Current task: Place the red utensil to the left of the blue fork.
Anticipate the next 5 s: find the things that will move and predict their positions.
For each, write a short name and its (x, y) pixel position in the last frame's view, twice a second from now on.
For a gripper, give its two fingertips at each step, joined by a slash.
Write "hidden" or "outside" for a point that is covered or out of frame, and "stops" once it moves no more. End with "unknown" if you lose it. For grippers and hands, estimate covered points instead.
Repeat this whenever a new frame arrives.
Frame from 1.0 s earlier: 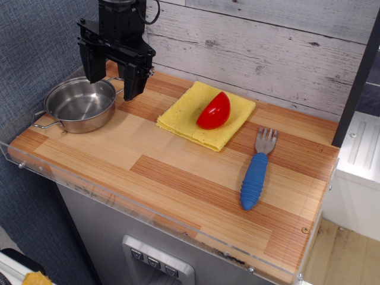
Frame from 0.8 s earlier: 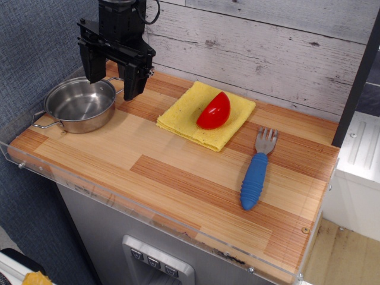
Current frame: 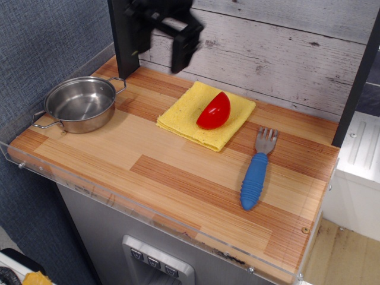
red tomato half: (215, 112) (215, 112) (213, 112) (210, 111) (204, 109) (196, 101) (170, 87) (183, 130) (195, 157) (191, 170) (187, 184)
black robot gripper: (142, 51)/(178, 71) (183, 70)/(215, 90) (201, 90)/(230, 110) (200, 94)/(227, 113) (205, 100)/(221, 111) (196, 92)/(213, 102) (172, 78)/(190, 89) (185, 122)/(203, 135) (199, 150)/(216, 164) (194, 163)/(211, 177) (188, 176)/(205, 190)

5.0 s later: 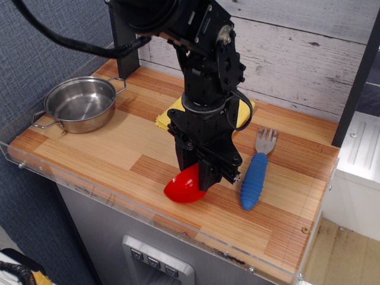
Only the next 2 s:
red tomato half: (187, 184) (191, 186) (194, 185) stops
black robot gripper: (188, 176)/(205, 190) (182, 162)/(212, 190) (138, 80)/(177, 101) (106, 71)/(146, 85) (116, 81)/(152, 98)

